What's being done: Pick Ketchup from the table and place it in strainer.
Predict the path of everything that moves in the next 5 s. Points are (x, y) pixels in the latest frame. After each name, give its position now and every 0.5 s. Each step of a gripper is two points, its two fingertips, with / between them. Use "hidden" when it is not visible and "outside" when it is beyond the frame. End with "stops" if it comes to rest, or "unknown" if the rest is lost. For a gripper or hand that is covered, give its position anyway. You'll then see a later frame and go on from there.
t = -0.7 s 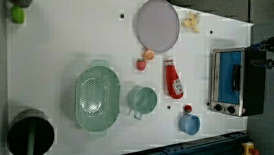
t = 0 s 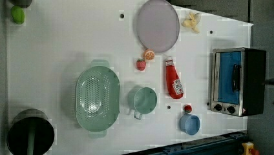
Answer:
red ketchup bottle: (174, 80) (174, 80) (174, 80) (174, 80) (174, 80) (174, 80) (186, 77) (208, 79) (210, 81) (174, 85) (134, 92)
black two-finger gripper: (263, 82)/(273, 85) (219, 81)/(232, 85) (189, 80)/(204, 84) (180, 81)/(194, 84) (172, 82)/(186, 83) (168, 86)/(181, 86) (179, 84)/(192, 84) (198, 87)/(214, 88) (199, 91)/(217, 92) (164, 95)/(182, 96) (123, 102)/(141, 102)

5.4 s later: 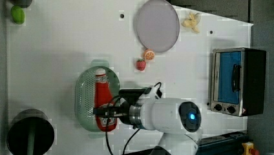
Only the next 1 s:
red ketchup bottle: (105, 102) (97, 103) (95, 102)
black two-finger gripper: (94, 111)/(111, 111) (92, 108)/(115, 108) (107, 95)/(128, 98)

